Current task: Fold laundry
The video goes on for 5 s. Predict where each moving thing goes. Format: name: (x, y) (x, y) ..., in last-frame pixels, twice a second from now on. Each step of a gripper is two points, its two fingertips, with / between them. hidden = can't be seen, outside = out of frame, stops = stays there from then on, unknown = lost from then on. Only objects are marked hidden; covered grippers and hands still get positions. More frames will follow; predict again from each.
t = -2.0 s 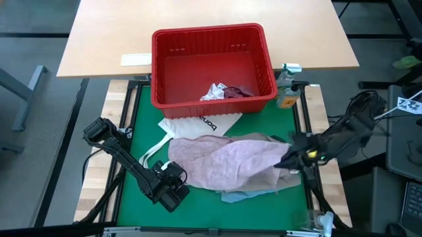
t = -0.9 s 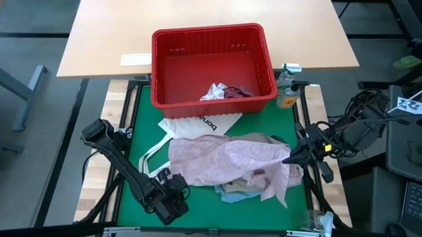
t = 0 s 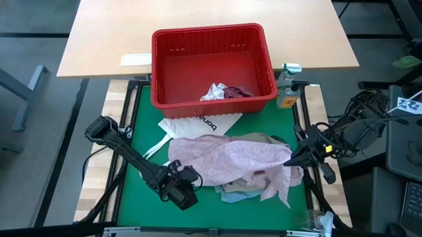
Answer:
pink shirt: (235, 164) (235, 164) (235, 165) (236, 168) (236, 169) (235, 170) (234, 173) (233, 184) (232, 191) stops
robot's left gripper: (191, 180)/(193, 185) (192, 175)/(196, 184) (193, 171)/(197, 181) (198, 181)/(201, 190) (209, 186)/(210, 196) (210, 181)/(213, 190) (211, 188)/(211, 188) (203, 231)/(203, 231) (199, 235)/(199, 236) (206, 222)/(206, 228) (198, 176)/(199, 180)
robot's right gripper: (283, 166)/(283, 166) (284, 167)/(284, 167) (286, 172)/(286, 172) (296, 187)/(296, 187) (297, 186)/(296, 186) (297, 187)/(297, 186) (297, 187)/(296, 187) (301, 221)/(301, 221) outside stops

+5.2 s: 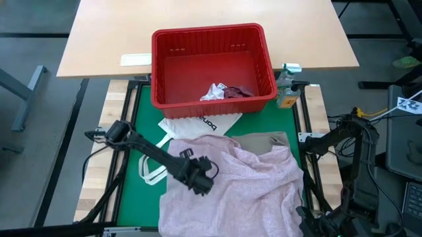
robot's left gripper: (198, 167)/(199, 171) (192, 160)/(194, 165) (177, 141)/(178, 145) (181, 139)/(181, 142) (181, 139)/(182, 142) (185, 139)/(189, 145) (184, 145)/(186, 149) (183, 150)/(183, 150) (183, 153)/(183, 153) stops
robot's right gripper: outside outside outside outside outside outside outside (278, 224)/(275, 213) (277, 175)/(277, 166) (282, 158)/(282, 150) (284, 158)/(284, 151)

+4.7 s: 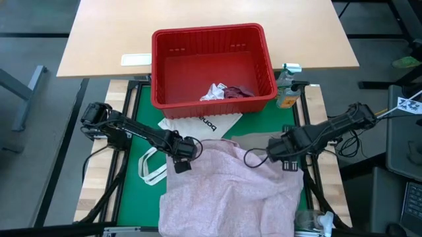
pink shirt: (230, 194) (230, 194) (228, 182) (226, 171) (226, 172) (226, 178) (227, 181) (227, 184) (227, 187) stops
robot's left gripper: (183, 154)/(183, 154) (183, 154)/(183, 154) (175, 148)/(175, 148) (162, 125)/(162, 125) (164, 128)/(164, 128) (172, 138)/(173, 138) (174, 151)/(174, 151) (173, 176)/(173, 176) stops
robot's right gripper: (285, 154)/(285, 146) (284, 160)/(284, 154) (279, 145)/(279, 144) (273, 111)/(273, 110) (275, 117)/(276, 116) (278, 140)/(279, 139) (272, 142)/(272, 141) (283, 174)/(283, 173) (287, 183)/(287, 181) (293, 189)/(293, 182) (284, 172)/(284, 164)

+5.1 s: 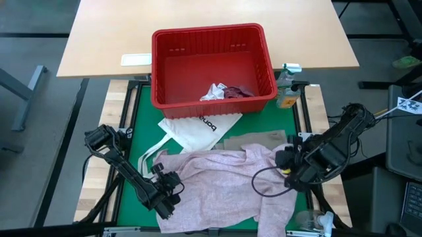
robot's right gripper: (279, 166)/(280, 158) (267, 155)/(269, 147) (267, 156)/(267, 149) (267, 160)/(267, 153) (268, 159)/(268, 157) (266, 157)/(266, 157) (265, 154)/(265, 154) (262, 156)/(263, 149) (254, 174)/(253, 166) (255, 182)/(253, 175) (270, 201)/(267, 192)

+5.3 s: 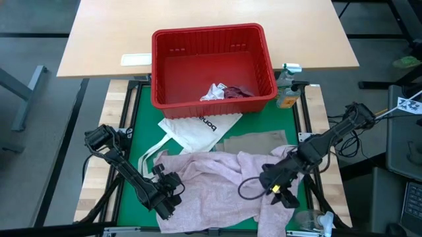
pink shirt: (228, 190) (228, 190) (228, 190) (228, 188) (228, 186) (229, 183) (228, 176) (228, 171) (228, 178) (229, 182) (229, 184)
robot's left gripper: (175, 179)/(175, 179) (175, 179)/(175, 179) (176, 178)/(176, 178) (177, 178)/(177, 179) (176, 174)/(176, 174) (162, 145)/(162, 145) (165, 132)/(165, 132) (164, 137)/(164, 137) (171, 152)/(171, 152) (171, 161)/(171, 161) (171, 164)/(171, 165)
robot's right gripper: (272, 205)/(268, 196) (252, 167)/(251, 157) (243, 156)/(243, 149) (242, 162)/(243, 156) (244, 159)/(244, 159) (250, 115)/(250, 114) (259, 86)/(259, 86) (258, 100)/(258, 100) (260, 131)/(260, 131) (263, 178)/(263, 178) (269, 194)/(269, 193)

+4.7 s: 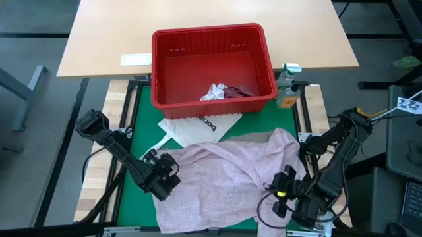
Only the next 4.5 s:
robot's right gripper: (265, 188)/(265, 187) (268, 195)/(269, 192) (269, 191)/(270, 183) (265, 161)/(266, 154) (266, 159)/(267, 151) (271, 161)/(271, 160) (291, 178)/(291, 178) (304, 187)/(304, 186) (311, 191)/(311, 191) (311, 192)/(311, 187)

